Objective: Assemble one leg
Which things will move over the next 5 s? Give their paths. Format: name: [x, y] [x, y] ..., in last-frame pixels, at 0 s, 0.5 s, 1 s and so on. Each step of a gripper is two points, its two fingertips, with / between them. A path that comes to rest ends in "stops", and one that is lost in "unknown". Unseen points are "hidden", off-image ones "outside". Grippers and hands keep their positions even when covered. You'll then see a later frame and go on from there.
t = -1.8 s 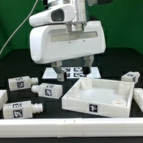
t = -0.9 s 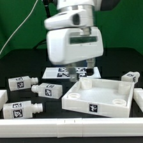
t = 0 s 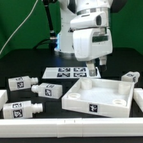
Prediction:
white square tabletop: [100, 97] [100, 97] [100, 97] [100, 97] [101, 100] [103, 102] [105, 104] [106, 105] stops
gripper: [94, 76]/[102, 72] [93, 82]/[100, 77] [97, 84]/[103, 79] [98, 84]/[102, 81] [100, 83]/[100, 82] [98, 86]/[98, 85] [97, 90]/[97, 89] [99, 89]/[99, 87] [95, 85]/[100, 79] [92, 84]/[106, 78] [106, 80]/[127, 75]

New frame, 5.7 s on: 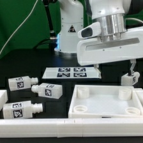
white table leg with tags: [130, 79] [130, 79] [130, 79] [130, 79] [130, 79] [130, 79] [130, 79] [130, 79] [129, 78] [124, 75] [117, 66]
gripper: [105, 78]/[128, 76] [118, 73]/[138, 75] [115, 73]/[136, 75] [106, 74]/[125, 77] [109, 72]/[129, 75] [106, 74]/[125, 78] [115, 74]/[134, 78] [115, 77]/[134, 81] [121, 78]/[132, 80] [117, 74]/[125, 76] [112, 66]/[120, 66]

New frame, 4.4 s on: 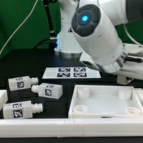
white table leg with tags: [126, 78] [117, 66] [117, 70] [128, 69] [130, 68] [121, 70] [119, 76] [118, 79] [122, 82] [127, 85] [132, 87]
gripper: [120, 76]/[128, 78] [111, 65]/[119, 66] [111, 71]/[120, 71] [120, 61]/[131, 61] [132, 61]/outside [111, 63]/[124, 61] [114, 64]/[127, 62] [111, 72]/[124, 71] [115, 74]/[127, 74] [129, 74]/[141, 74] [128, 78]/[141, 78]

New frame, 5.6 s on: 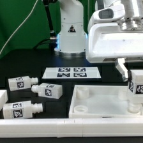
white square tabletop: [106, 105] [105, 105] [104, 105] [104, 105] [104, 105] [104, 105] [104, 105] [104, 105] [104, 105] [105, 105] [109, 104]
white table leg with tags: [138, 90] [136, 92] [135, 95] [135, 96] [135, 96] [135, 96] [135, 96] [134, 96] [135, 96] [135, 95] [137, 94]
gripper: [131, 80]/outside [130, 85]/[142, 84] [129, 86]/[142, 86] [121, 81]/outside [124, 76]/outside [120, 80]/outside [121, 83]/outside [125, 86]/[142, 84] [127, 86]/[140, 84] [130, 84]/outside [137, 82]/outside

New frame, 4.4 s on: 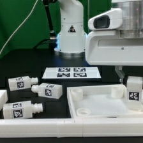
white square tabletop: [104, 105] [109, 104] stops
white table leg with tags: [135, 95] [137, 94] [138, 94] [138, 94] [138, 94] [138, 94] [138, 94] [139, 93] [136, 93] stops
gripper: [129, 84]/[142, 85] [135, 82]/outside [142, 82]/outside [134, 80]/outside [128, 82]/outside [125, 85]/outside [130, 86]/outside [133, 86]/outside [131, 84]/outside [135, 83]/outside [127, 82]/outside

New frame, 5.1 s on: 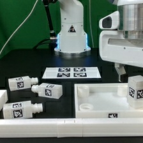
white table leg with tags: [137, 93] [137, 93] [137, 93] [137, 93] [137, 93] [137, 93] [136, 92] [135, 92] [135, 92] [135, 92] [133, 92]
gripper: [126, 82]/outside [125, 84]/outside [127, 85]/outside [131, 85]/outside [134, 85]/outside [133, 83]/outside [134, 82]/[142, 85] [129, 81]/outside [122, 82]/outside [120, 85]/outside [120, 86]/outside

